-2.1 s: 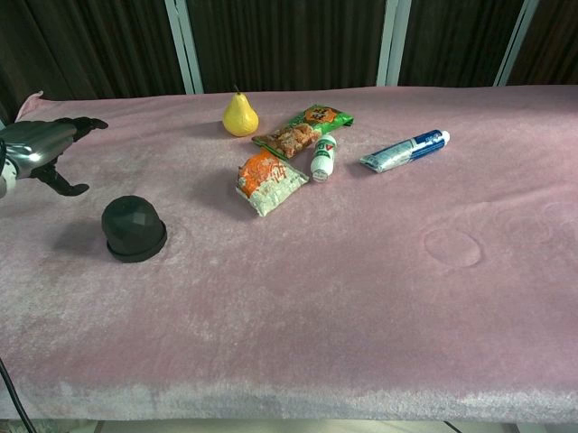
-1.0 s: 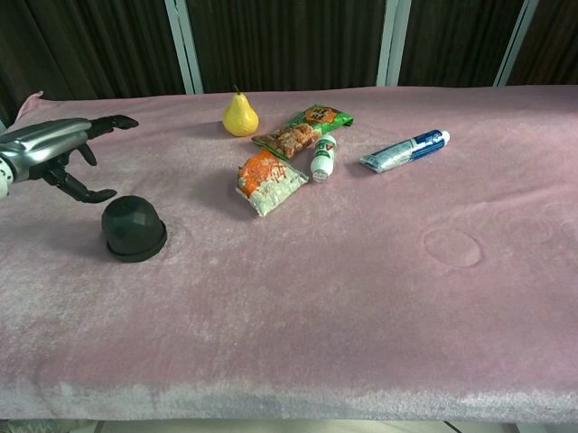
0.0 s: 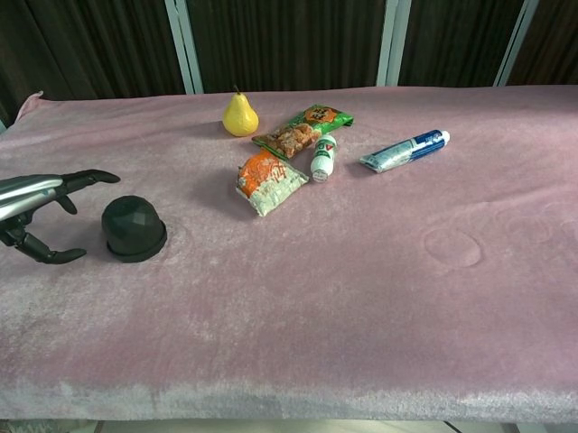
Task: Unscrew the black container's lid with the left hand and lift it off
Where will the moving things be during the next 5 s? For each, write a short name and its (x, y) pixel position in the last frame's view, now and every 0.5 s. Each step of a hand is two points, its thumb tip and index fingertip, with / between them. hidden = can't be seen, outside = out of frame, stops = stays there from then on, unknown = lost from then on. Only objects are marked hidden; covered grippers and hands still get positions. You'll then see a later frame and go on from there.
black dome-shaped lid: (132, 226) (132, 226) (135, 226) (142, 225) (130, 217) (103, 201) (75, 182) (98, 170) (84, 162) (92, 165) (101, 184)
black round container base: (137, 240) (137, 240) (139, 241) (145, 240) (135, 232) (108, 214) (78, 191) (109, 187) (91, 174) (98, 177) (109, 199)
left robot hand: (85, 252)/(119, 180) (107, 258)/(134, 196) (126, 258)/(150, 198) (143, 255)/(162, 195) (134, 244)/(152, 191) (108, 229)/(127, 177) (80, 212)/(102, 158) (100, 189)/(102, 141) (87, 187)/(99, 134) (96, 195)/(117, 138) (106, 212)/(124, 156)

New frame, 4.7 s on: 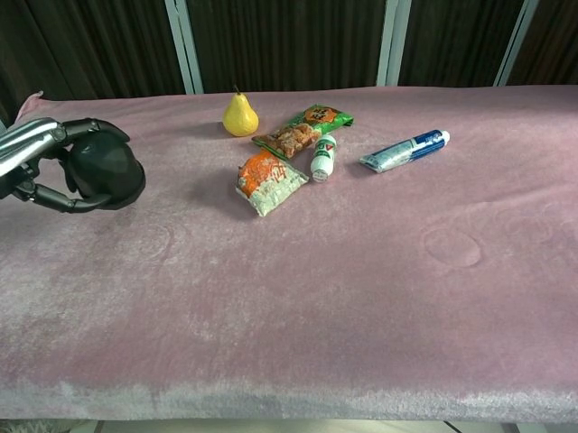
black dome-shaped lid: (105, 168) (99, 194) (95, 217) (97, 222) (93, 223) (94, 221) (94, 222) (95, 221) (95, 198) (45, 194) (51, 211)
black round container base: (113, 183) (106, 209) (101, 231) (102, 235) (99, 235) (99, 235) (100, 235) (101, 235) (107, 234) stops
left robot hand: (109, 197)/(128, 139) (104, 222)/(121, 167) (101, 243)/(115, 192) (99, 249)/(115, 199) (88, 250)/(110, 198) (88, 242)/(114, 188) (94, 233)/(115, 187) (96, 230)/(116, 190) (92, 207)/(113, 166) (49, 205)/(68, 164) (45, 215)/(63, 141)

